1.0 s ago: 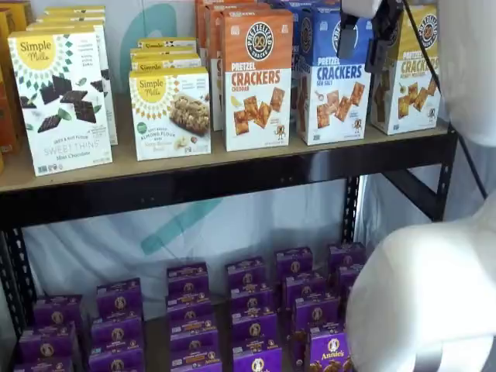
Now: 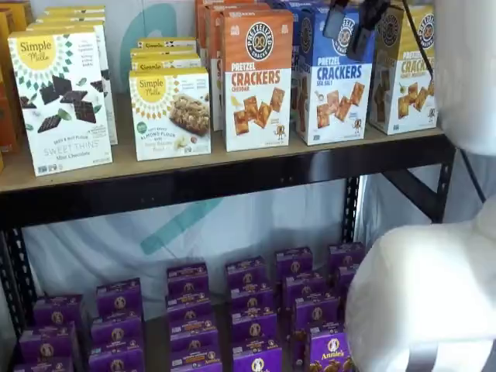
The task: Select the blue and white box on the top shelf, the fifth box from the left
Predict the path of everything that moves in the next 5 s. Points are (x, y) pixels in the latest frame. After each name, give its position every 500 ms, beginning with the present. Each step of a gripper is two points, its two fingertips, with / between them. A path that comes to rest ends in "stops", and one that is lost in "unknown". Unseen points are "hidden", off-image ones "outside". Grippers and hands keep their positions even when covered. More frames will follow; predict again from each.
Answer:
robot gripper: (330, 37)/(354, 59) (326, 9)/(339, 34) (327, 0)/(339, 22) (323, 0)/(333, 21) (321, 3)/(330, 24) (321, 8)/(331, 29) (323, 18)/(334, 39) (326, 27)/(337, 47) (329, 34)/(340, 51) (329, 39)/(339, 52) (329, 38)/(339, 51)

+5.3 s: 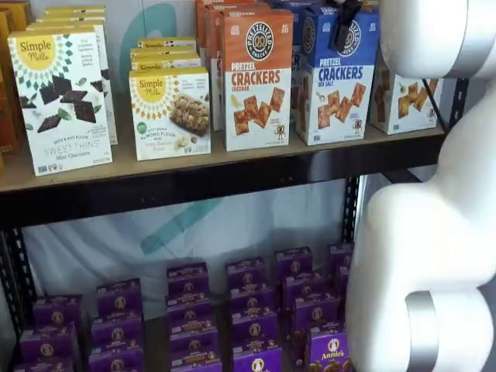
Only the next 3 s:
blue and white pretzel crackers box: (336, 76) (339, 77) (347, 80) (360, 95) (370, 113) (376, 130) (378, 138)
robot gripper: (329, 38)/(339, 50) (333, 37)/(342, 50) (340, 40)/(349, 53) (352, 50)/(362, 64) (362, 68)/(372, 83) (368, 84)/(378, 100) (369, 91)/(380, 108)

